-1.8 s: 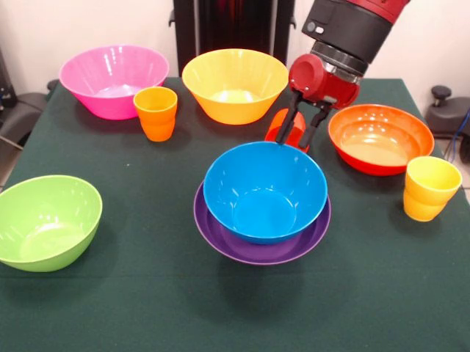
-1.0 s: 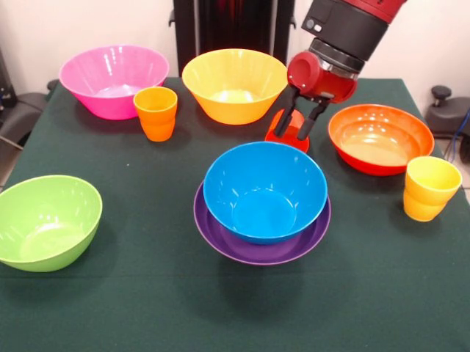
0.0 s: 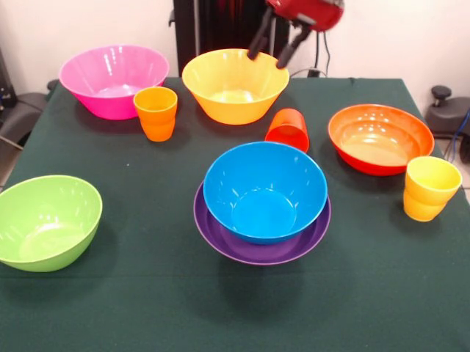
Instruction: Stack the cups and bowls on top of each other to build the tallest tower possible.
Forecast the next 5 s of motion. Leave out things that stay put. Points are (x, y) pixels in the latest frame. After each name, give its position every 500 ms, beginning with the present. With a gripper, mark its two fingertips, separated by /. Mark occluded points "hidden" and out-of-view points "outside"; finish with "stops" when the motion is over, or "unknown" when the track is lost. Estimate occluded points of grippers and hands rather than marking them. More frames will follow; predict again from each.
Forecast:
gripper: (276, 68)/(255, 61) (216, 61)/(190, 55) (172, 77)/(143, 75) (166, 82)/(136, 83) (182, 78)/(153, 80) (199, 80)/(170, 83) (206, 85)/(178, 89) (217, 93)/(191, 98) (224, 97)/(198, 103) (226, 102)/(200, 108) (241, 118)/(211, 122)

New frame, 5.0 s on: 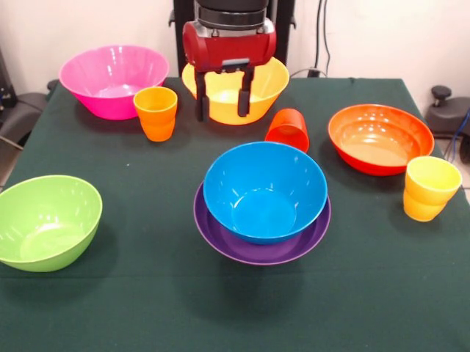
gripper: (238, 116)/(209, 120) (246, 128)/(213, 131) (237, 136)/(202, 138) (238, 122)/(206, 124) (221, 92)/(190, 93) (210, 75)/(179, 75) (210, 73)/(180, 74) (208, 56)/(180, 59) (191, 32)/(166, 40) (190, 31)/(166, 40) (191, 60)/(169, 70)

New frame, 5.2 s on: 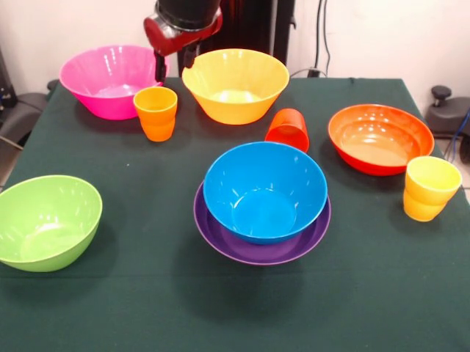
gripper: (187, 70)/(166, 80) (177, 72)/(157, 82) (159, 58)/(138, 67) (151, 55)/(130, 63) (144, 45)/(123, 53) (131, 39)/(110, 46) (136, 35)/(115, 43) (152, 43)/(133, 52) (162, 43)/(144, 53) (172, 40)/(154, 50) (181, 50)/(164, 60)

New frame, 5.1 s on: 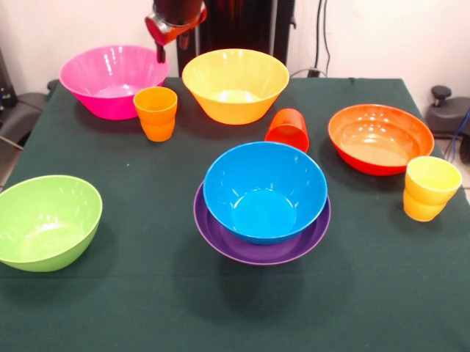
pink bowl: (115, 81) (115, 81) (115, 81) (115, 81) (112, 81) (114, 80) (110, 82) (111, 82) (115, 81) (113, 81) (104, 94)
orange cup: (156, 113) (156, 113) (156, 113) (156, 113) (156, 113) (159, 112) (157, 113) (157, 113) (158, 113) (158, 113) (177, 114)
gripper: (182, 51)/(165, 62) (182, 63)/(167, 73) (180, 66)/(166, 74) (170, 67)/(154, 74) (163, 65)/(147, 71) (165, 65)/(149, 71) (171, 76)/(155, 83) (173, 79)/(157, 86) (165, 82)/(161, 83) (163, 81)/(161, 82) (148, 80)/(147, 80)

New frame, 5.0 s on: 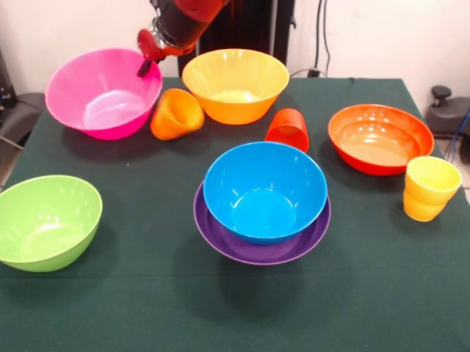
pink bowl: (104, 94) (95, 87) (73, 68) (60, 60) (52, 68) (59, 57) (94, 62) (120, 59) (130, 54) (149, 52) (180, 57)
orange cup: (177, 114) (204, 133) stops
gripper: (146, 80)/(146, 80) (130, 71)/(130, 71) (112, 55)/(112, 55) (101, 49)/(101, 49) (102, 57)/(102, 57) (113, 51)/(113, 51) (153, 48)/(153, 48) (179, 41)/(179, 41) (184, 34)/(184, 34) (198, 34)/(198, 34) (224, 36)/(224, 36)

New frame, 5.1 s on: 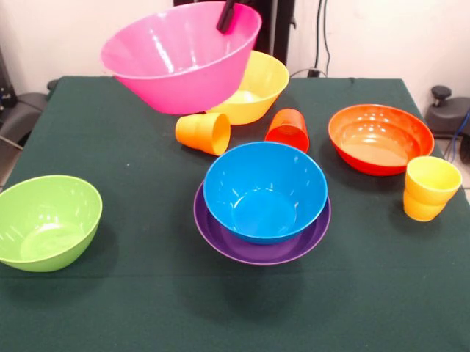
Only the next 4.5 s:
pink bowl: (184, 57) (209, 59) (229, 73) (235, 73) (276, 74) (304, 76) (294, 80) (284, 86) (282, 100) (262, 111)
gripper: (230, 36)/(230, 36) (257, 39)/(257, 39) (267, 50)/(267, 50) (275, 50)/(275, 50) (311, 49)/(311, 49) (331, 52)/(331, 52) (318, 54)/(318, 54) (313, 62)/(313, 62) (307, 76)/(307, 76) (286, 87)/(286, 87)

